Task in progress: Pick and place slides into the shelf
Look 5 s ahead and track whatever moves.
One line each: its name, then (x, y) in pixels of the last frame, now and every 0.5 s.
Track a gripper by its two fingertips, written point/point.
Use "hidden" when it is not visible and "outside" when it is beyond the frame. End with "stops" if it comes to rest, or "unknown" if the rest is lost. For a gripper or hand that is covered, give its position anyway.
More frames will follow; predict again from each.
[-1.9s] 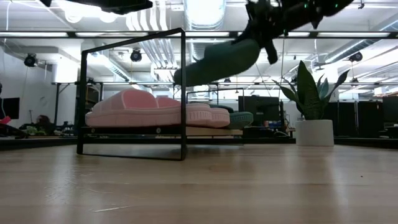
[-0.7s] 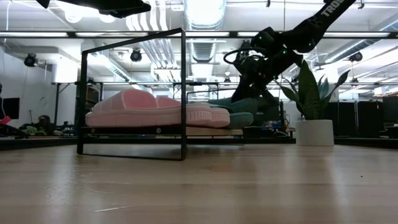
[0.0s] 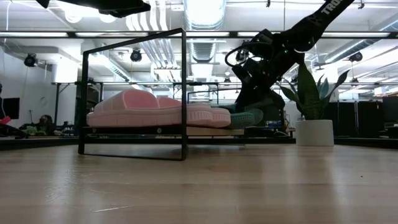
robot's left gripper: outside outside outside outside outside (111, 24)/(111, 23) (95, 32)/(95, 32) (98, 46)/(98, 46) stops
robot's right gripper: (234, 107)/(234, 107) (236, 109)/(233, 106) (236, 104)/(229, 98) (228, 42)/(228, 42) (236, 36)/(236, 37) (234, 43)/(233, 44) (234, 43)/(233, 44) (237, 45)/(236, 47) (269, 49)/(269, 49) (298, 49)/(298, 49) (316, 50)/(316, 50)

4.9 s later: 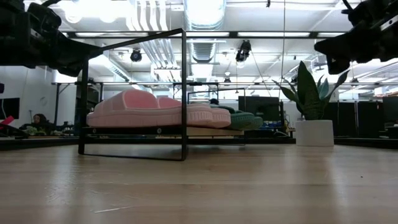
robot's left gripper: (100, 48)/(99, 48) (94, 44)/(93, 43) (92, 43)/(91, 42) stops
robot's right gripper: (314, 48)/(314, 48) (318, 59)/(318, 59) stops

